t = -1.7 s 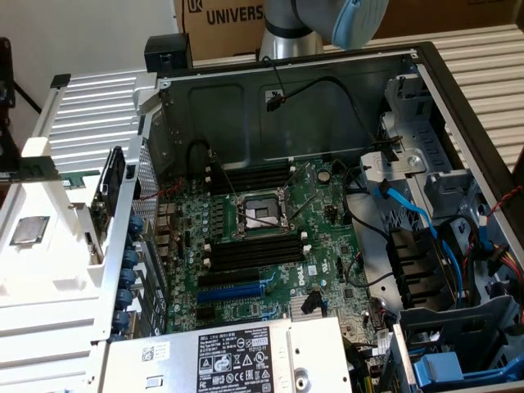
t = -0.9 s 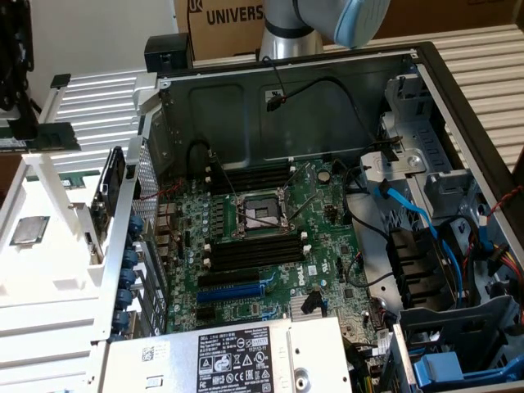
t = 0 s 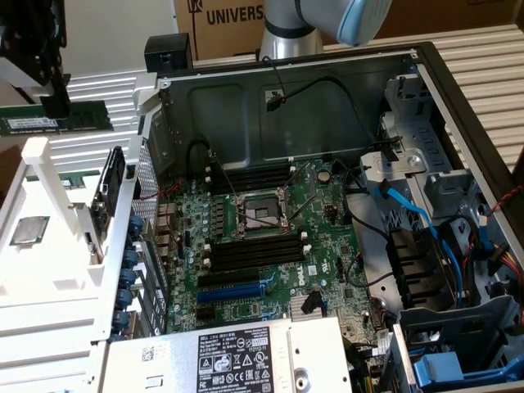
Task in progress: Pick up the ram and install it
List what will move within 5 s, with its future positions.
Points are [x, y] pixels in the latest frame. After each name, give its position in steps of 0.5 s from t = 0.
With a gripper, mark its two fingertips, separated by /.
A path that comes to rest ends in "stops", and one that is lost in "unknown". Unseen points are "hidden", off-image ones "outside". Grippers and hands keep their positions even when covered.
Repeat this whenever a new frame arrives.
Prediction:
green RAM stick: [48, 119] [75, 114] [97, 110] [118, 107] [143, 105] [169, 102] [194, 99] [219, 96] [231, 96] [234, 99] [236, 102]
black robot gripper: [57, 118]/[59, 113] [84, 114]/[85, 109] [108, 110]/[108, 105] [129, 106]/[129, 102] [154, 104]/[155, 99] [180, 101]/[181, 96] [206, 98]/[207, 93] [232, 96]/[232, 91] [245, 95]/[245, 90] [248, 98]/[248, 93] [249, 101]/[249, 96]

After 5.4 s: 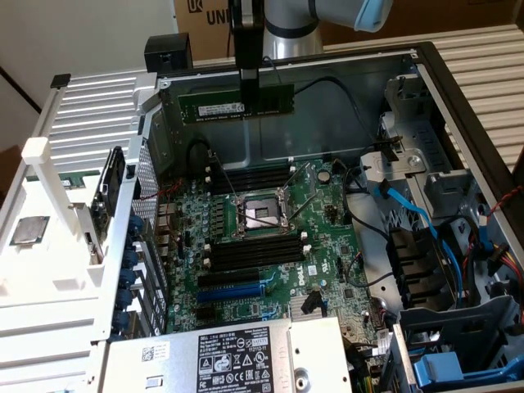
green RAM stick: [237, 104] [238, 102] [240, 103] [243, 117] [246, 132] [250, 147] [251, 157] [252, 166] [252, 175] [253, 183] [254, 189]
black robot gripper: [250, 102]/[250, 97] [251, 100]/[251, 95] [252, 101]/[252, 96] [256, 115]/[256, 110] [259, 131]/[259, 126] [263, 147]/[263, 142] [263, 155]/[263, 150] [264, 164]/[264, 160] [265, 173]/[265, 169] [267, 181]/[267, 176] [267, 188]/[267, 183]

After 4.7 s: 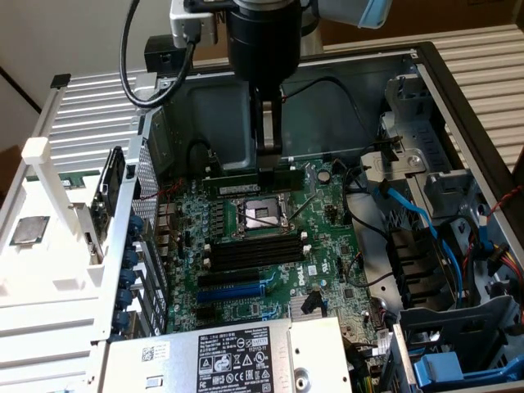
green RAM stick: [254, 186] [255, 191] [255, 197] [256, 202] [257, 208] [257, 210] [258, 212] [258, 215] [259, 217] [259, 221] [259, 225]
black robot gripper: [267, 184]/[267, 179] [268, 190]/[268, 185] [268, 196]/[268, 191] [269, 201]/[269, 196] [269, 207]/[269, 202] [270, 209]/[270, 204] [270, 212]/[270, 207] [271, 214]/[270, 209] [271, 216]/[270, 211] [271, 220]/[270, 215] [271, 224]/[270, 219]

